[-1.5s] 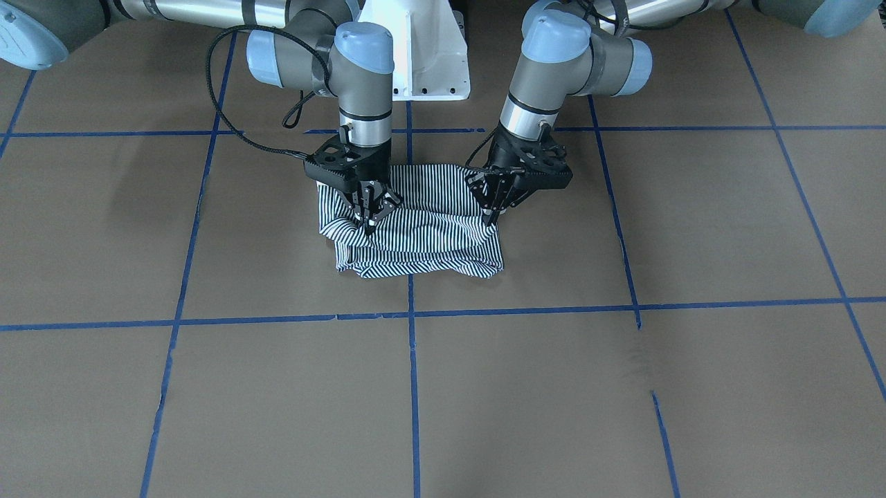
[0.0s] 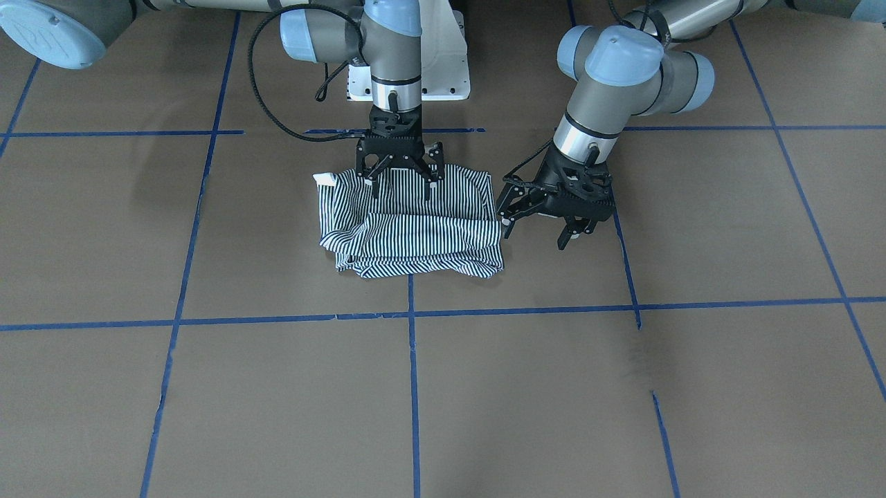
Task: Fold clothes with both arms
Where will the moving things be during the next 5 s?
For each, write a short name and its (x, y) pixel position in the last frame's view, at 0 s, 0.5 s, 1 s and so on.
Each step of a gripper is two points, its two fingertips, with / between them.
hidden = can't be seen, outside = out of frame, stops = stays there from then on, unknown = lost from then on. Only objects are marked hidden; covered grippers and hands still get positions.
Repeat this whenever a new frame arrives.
robot's right gripper: (426, 200)/(378, 198) (424, 199)/(378, 198) (417, 223)/(370, 221) (419, 278)/(370, 272) (402, 345)/(348, 336) (402, 336)/(346, 330) (413, 301)/(360, 298) (412, 261)/(360, 260) (405, 257)/(362, 258) (386, 276)/(349, 279) (378, 279)/(350, 281)

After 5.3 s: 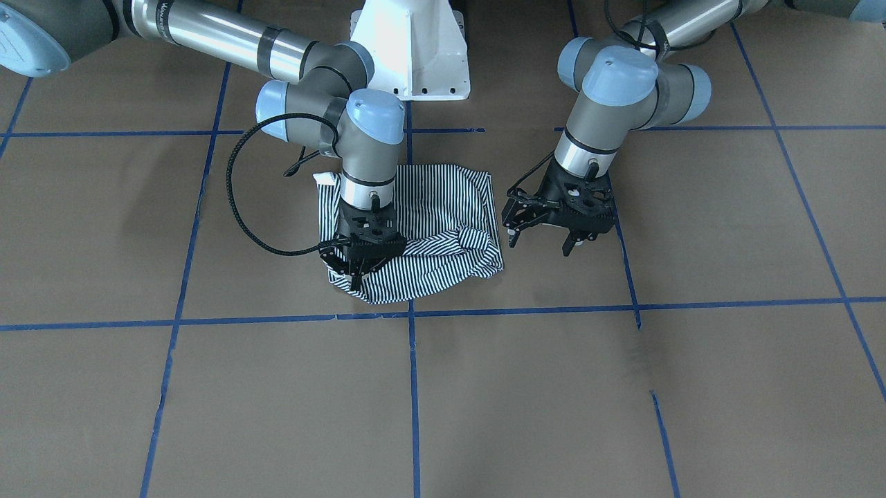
robot's left gripper: (562, 253)/(513, 245) (561, 253)/(512, 245) (559, 253)/(510, 245) (526, 255)/(478, 250) (499, 242)/(453, 236) (492, 237)/(446, 231) (488, 244)/(442, 239) (498, 257)/(452, 254) (514, 297)/(465, 297) (548, 325)/(495, 318) (606, 343)/(552, 328)
robot's right gripper: (359, 287)/(353, 288) (333, 317)/(332, 317) (362, 323)/(330, 327) (355, 321)/(295, 329) (334, 305)/(274, 314) (331, 304)/(271, 313) (328, 305)/(268, 313) (328, 305)/(268, 313) (329, 304)/(268, 312) (364, 281)/(308, 288) (397, 242)/(347, 245)

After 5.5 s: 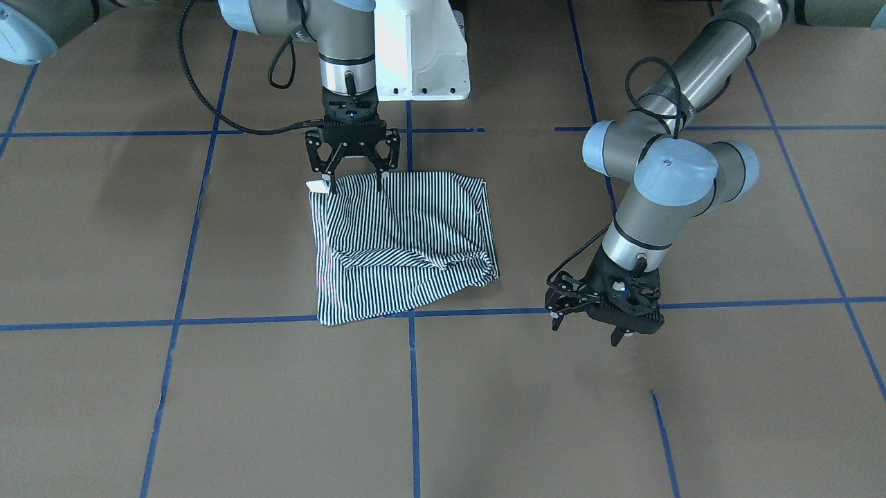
robot's left gripper: (610, 342)/(556, 327) (609, 342)/(555, 327) (608, 341)/(555, 327) (608, 341)/(554, 327) (608, 341)/(554, 327) (607, 339)/(553, 326) (653, 301)/(599, 284) (858, 283)/(790, 260) outside outside outside
robot's right gripper: (379, 190)/(338, 192) (369, 179)/(329, 182) (362, 185)/(323, 187) (359, 196)/(322, 197) (366, 206)/(328, 209) (353, 197)/(302, 199) (265, 232)/(203, 239) (55, 235)/outside outside outside outside

